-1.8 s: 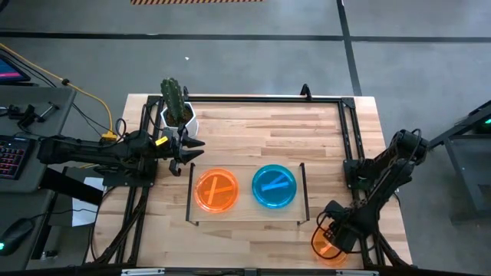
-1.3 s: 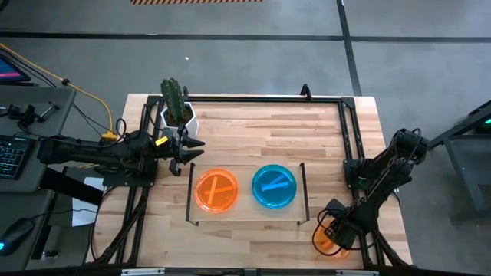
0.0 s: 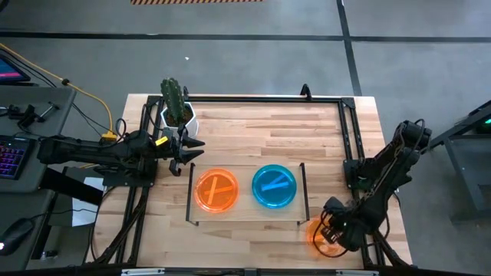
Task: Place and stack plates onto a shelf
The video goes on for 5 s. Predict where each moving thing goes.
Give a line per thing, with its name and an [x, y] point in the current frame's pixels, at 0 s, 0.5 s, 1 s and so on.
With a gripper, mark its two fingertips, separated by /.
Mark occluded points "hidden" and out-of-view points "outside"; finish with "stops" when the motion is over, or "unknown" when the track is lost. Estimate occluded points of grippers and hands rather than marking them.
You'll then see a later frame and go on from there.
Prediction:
translucent orange plate: [325, 235] [330, 227] [334, 220] [333, 209] [330, 198] [327, 186] [325, 178] [323, 169] [323, 161] [324, 154] [326, 146]
translucent blue plate: [274, 186] [274, 186] [274, 186] [274, 186] [274, 186] [274, 186] [274, 186] [274, 186] [271, 184] [267, 181] [263, 178]
wooden shelf with black frame: [247, 193] [247, 193] [247, 193] [247, 193] [247, 193] [247, 193] [247, 193] [247, 193] [245, 191] [241, 189] [238, 186]
robot's right gripper: [330, 223]/[330, 223] [325, 246]/[325, 246] [337, 233]/[337, 233] [338, 207]/[338, 207] [332, 195]/[332, 195] [332, 186]/[332, 186] [328, 178]/[328, 178] [327, 169]/[327, 169] [324, 162]/[324, 162] [324, 154]/[324, 154] [329, 147]/[329, 147]

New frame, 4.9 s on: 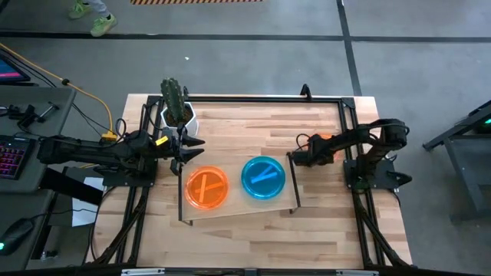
translucent orange plate: [325, 148] [327, 140] [304, 126] [294, 126] [294, 126] [294, 126] [294, 126] [294, 126] [292, 126] [289, 125] [286, 127]
robot's right gripper: [328, 148]/[328, 148] [332, 142]/[332, 142] [309, 129]/[309, 129] [301, 118]/[301, 118] [313, 122]/[313, 122] [319, 127]/[321, 127] [314, 126]/[320, 129] [310, 127]/[316, 130] [301, 125]/[308, 127] [303, 127]/[306, 128] [300, 126]/[300, 126]

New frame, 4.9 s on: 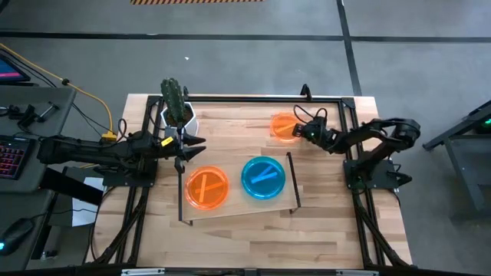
translucent orange plate: [286, 127] [283, 126] [282, 109] [256, 136] [232, 165] [216, 180] [212, 178] [210, 182] [209, 182] [207, 186] [205, 189]
robot's right gripper: [301, 127]/[301, 127] [298, 120]/[298, 120] [299, 106]/[299, 106] [281, 116]/[281, 116] [245, 150]/[245, 150] [226, 162]/[226, 162] [224, 160]/[224, 160] [221, 164]/[221, 164] [221, 166]/[221, 164] [218, 170]/[221, 166] [217, 176]/[219, 171]

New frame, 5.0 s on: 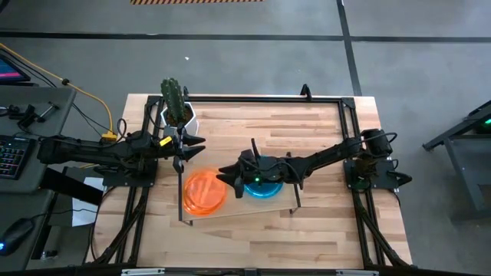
translucent orange plate: [205, 189] [203, 192] [203, 192] [204, 192] [205, 192] [205, 192] [203, 194] [202, 196] [206, 193] [211, 188] [216, 184]
translucent orange plate: [204, 192] [204, 192] [204, 192] [204, 193] [205, 193] [205, 193] [203, 194] [202, 196] [206, 193] [211, 189] [216, 185]
robot's left gripper: [206, 140]/[206, 146] [203, 147]/[201, 154] [201, 160]/[199, 166] [208, 180]/[208, 180] [192, 196]/[192, 196] [211, 182]/[211, 182] [206, 189]/[206, 189] [201, 184]/[201, 184] [214, 186]/[214, 186] [220, 174]/[220, 174] [221, 166]/[221, 166]
robot's right gripper: [217, 176]/[219, 171] [217, 179]/[219, 173] [231, 179]/[232, 172] [237, 181]/[239, 174] [241, 183]/[244, 175] [241, 182]/[244, 174] [242, 184]/[244, 176] [242, 184]/[245, 177] [243, 184]/[245, 177] [246, 184]/[248, 177] [252, 175]/[255, 167]

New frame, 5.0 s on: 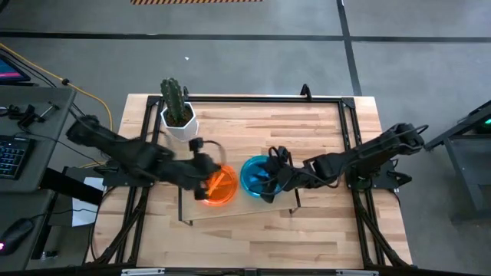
robot's left gripper: [221, 166]/[221, 166] [213, 155]/[213, 155] [209, 161]/[209, 161] [193, 157]/[193, 157] [191, 161]/[191, 161] stops
robot's right gripper: [252, 175]/[255, 167] [257, 175]/[261, 167] [268, 170]/[273, 163] [270, 176]/[274, 169] [275, 175]/[280, 167] [300, 171]/[304, 164] [302, 152]/[302, 151] [297, 150]/[299, 149] [288, 159]/[288, 158] [277, 166]/[277, 166] [309, 151]/[309, 151]

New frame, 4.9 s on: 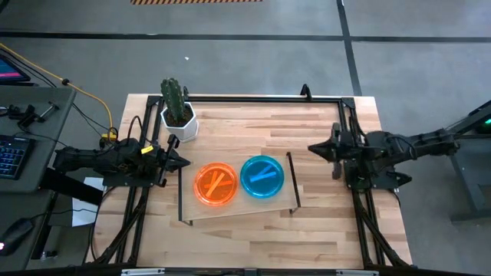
robot's right gripper: [306, 148]/[306, 148] [308, 160]/[308, 160] [308, 161]/[308, 161] [305, 162]/[305, 162] stops

